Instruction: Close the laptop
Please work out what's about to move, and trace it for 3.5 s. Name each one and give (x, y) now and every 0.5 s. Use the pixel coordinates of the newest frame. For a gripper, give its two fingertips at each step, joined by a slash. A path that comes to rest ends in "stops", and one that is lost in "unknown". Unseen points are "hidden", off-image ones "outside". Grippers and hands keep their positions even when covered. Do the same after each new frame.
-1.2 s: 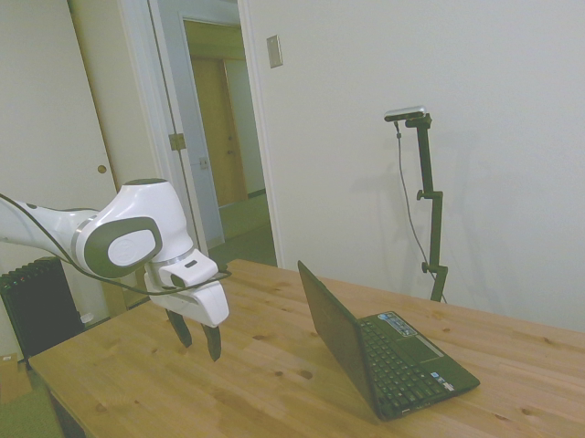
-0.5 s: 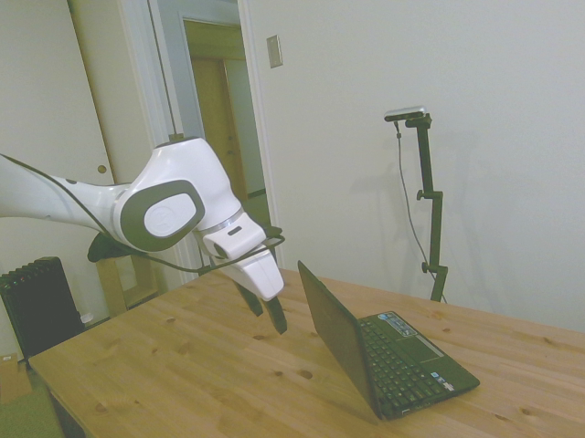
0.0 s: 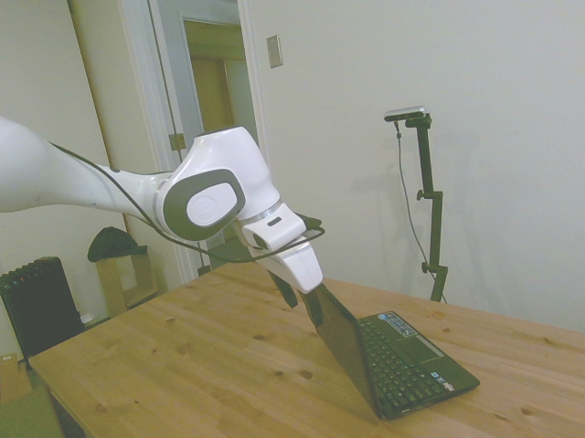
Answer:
black laptop: (377, 354) (377, 354) (378, 354) (382, 350) (389, 350) (394, 354) (397, 359) (399, 362)
gripper: (318, 321)/(296, 303) (322, 311)/(299, 295) (335, 312)/(312, 296) (358, 306)/(345, 297) (399, 328)/(395, 326) (424, 341)/(424, 341) (428, 334)/(428, 334) (421, 335)/(421, 335)

